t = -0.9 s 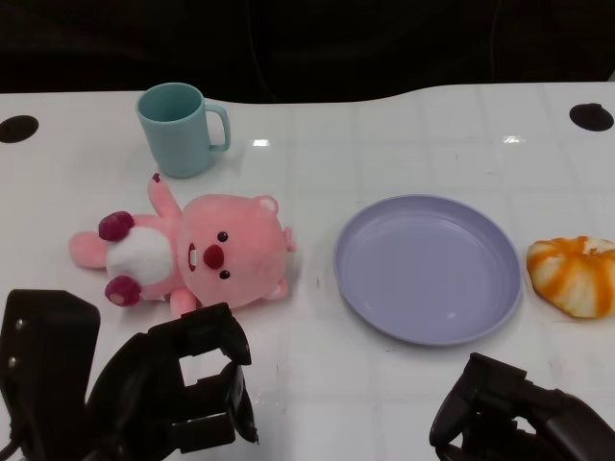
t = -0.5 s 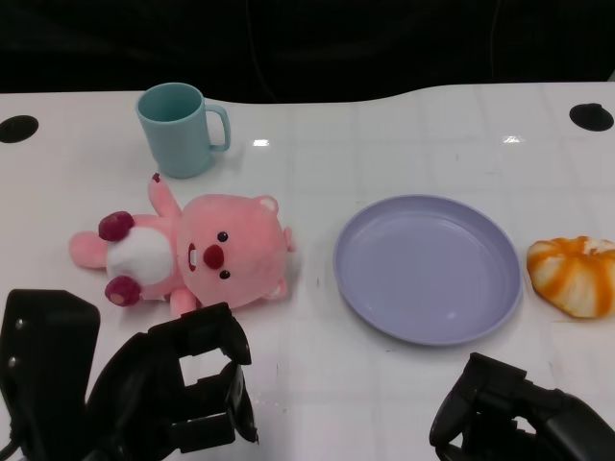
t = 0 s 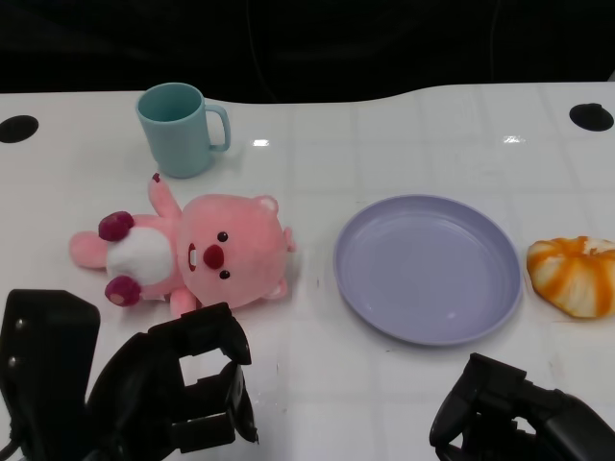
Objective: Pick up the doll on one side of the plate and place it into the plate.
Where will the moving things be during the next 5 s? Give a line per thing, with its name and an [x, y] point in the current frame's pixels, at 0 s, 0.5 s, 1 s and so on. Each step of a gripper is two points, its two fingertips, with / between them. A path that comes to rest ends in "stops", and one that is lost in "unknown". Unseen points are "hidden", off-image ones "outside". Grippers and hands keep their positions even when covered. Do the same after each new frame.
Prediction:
pink plush doll: [195, 251] [195, 251] [195, 251] [195, 251] [195, 251] [195, 251] [195, 251] [194, 244] [190, 241] [193, 245] [211, 238]
left gripper: [237, 368]/[248, 363] [235, 361]/[248, 358] [246, 342]/[251, 297] [244, 323]/[246, 235] [193, 298]/[207, 174] [163, 298]/[185, 178] [147, 298]/[167, 204] [149, 285]/[165, 213] [146, 277]/[160, 221] [156, 273]/[166, 216] [178, 260]/[188, 200]
right gripper: [452, 458]/[433, 443] [452, 458]/[433, 443] [450, 457]/[432, 441] [449, 455]/[430, 439] [448, 454]/[430, 436] [449, 457]/[431, 440] [449, 459]/[430, 445] [449, 459]/[430, 449] [449, 459]/[430, 450] [444, 459]/[426, 453] [440, 459]/[422, 453]

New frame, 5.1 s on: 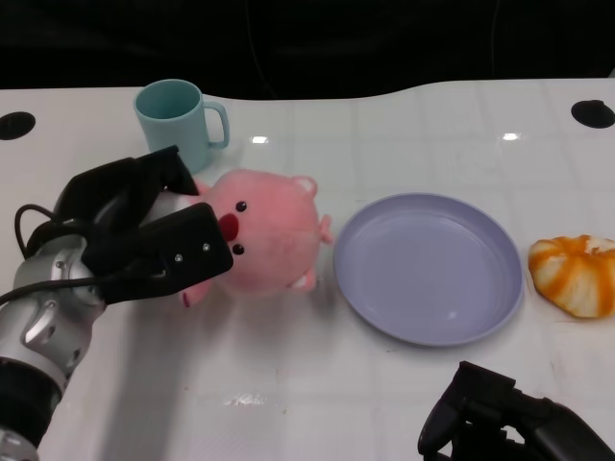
pink plush doll: [219, 233] [309, 230] [408, 215] [445, 224] [440, 234] [435, 243] stops
left gripper: [185, 255]/[196, 194] [272, 250]/[287, 188] [366, 233]/[380, 172] [392, 241]/[407, 181] [389, 245]/[410, 154] [383, 249]/[405, 134] [360, 261]/[376, 156] [318, 303]/[345, 234] [276, 334]/[306, 304] [249, 362]/[266, 347] [233, 378]/[241, 373]
right gripper: [440, 459]/[422, 452] [443, 459]/[425, 456] [438, 459]/[420, 459] [430, 459]/[410, 459] [435, 459]/[416, 458] [439, 459]/[421, 457] [441, 459]/[423, 457] [446, 459]/[427, 458] [449, 459]/[431, 456] stops

